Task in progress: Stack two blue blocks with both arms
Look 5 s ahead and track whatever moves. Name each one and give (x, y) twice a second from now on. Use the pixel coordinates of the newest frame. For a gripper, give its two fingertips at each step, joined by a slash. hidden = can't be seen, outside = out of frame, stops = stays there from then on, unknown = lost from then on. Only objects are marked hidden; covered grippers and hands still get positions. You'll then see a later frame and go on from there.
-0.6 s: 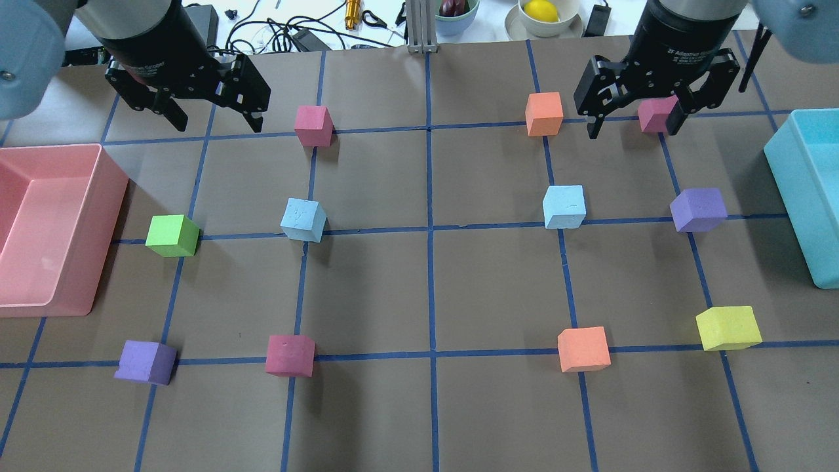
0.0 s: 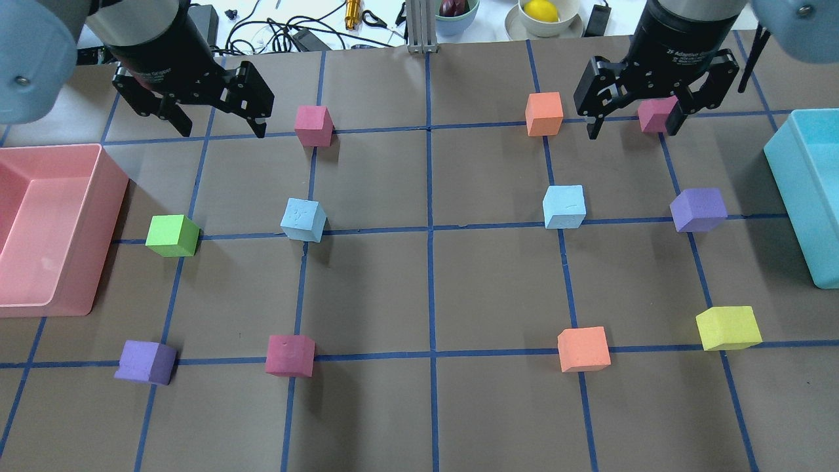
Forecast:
light blue block: (303, 220) (303, 220) (303, 220) (303, 220) (303, 220) (303, 220) (302, 218) (302, 215) (300, 205) (297, 194) (295, 183)
light blue block: (564, 206) (564, 206) (564, 206) (564, 206) (564, 206) (564, 206) (552, 187) (533, 164) (500, 163) (468, 163) (436, 164)
robot's left gripper: (195, 133)/(262, 134) (231, 173)/(288, 174) (261, 210)/(311, 211) (276, 221)/(322, 222) (283, 232)/(326, 232) (292, 235)/(325, 236) (295, 233)/(322, 234) (293, 229)/(319, 230) (290, 226)/(316, 227) (289, 222)/(315, 222) (287, 198)/(313, 199)
robot's right gripper: (594, 133)/(665, 130) (593, 135)/(665, 132) (591, 137)/(660, 135) (570, 144)/(627, 142) (553, 173)/(601, 171) (546, 205)/(591, 204) (546, 196)/(574, 196) (513, 154)/(542, 157) (449, 142)/(476, 144) (423, 150)/(448, 152) (421, 158)/(446, 158)

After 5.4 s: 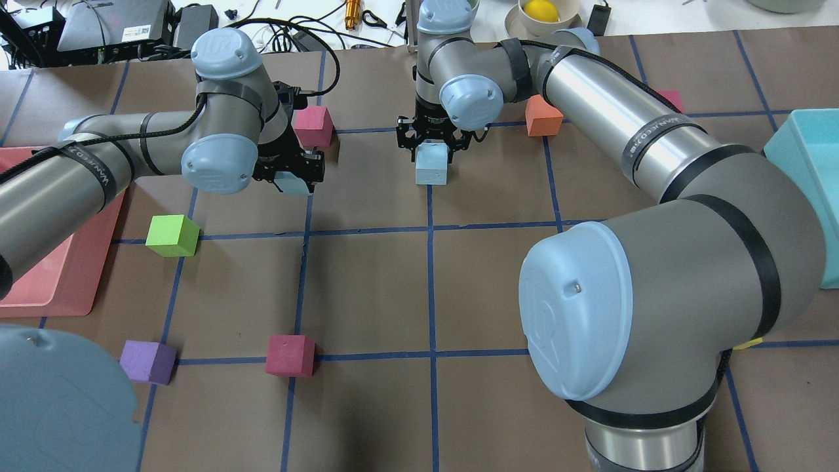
light blue block: (294, 176) (296, 156) (336, 143) (387, 136) (417, 137) (429, 145) stops
robot's left gripper: (284, 185)/(311, 185) (285, 168)/(313, 168) (323, 158)/(352, 156) (375, 149)/(402, 147) (407, 149)/(434, 146) (418, 159)/(445, 156) (418, 164)/(444, 162) (409, 163)/(451, 160) (388, 141)/(435, 135) (293, 102)/(351, 101) (218, 114)/(281, 115)
robot's right gripper: (414, 156)/(452, 158) (423, 127)/(468, 130) (488, 88)/(543, 92) (537, 83)/(600, 86) (549, 116)/(613, 119) (555, 127)/(619, 130) (563, 138)/(631, 139) (574, 152)/(641, 148) (586, 151)/(657, 150) stops

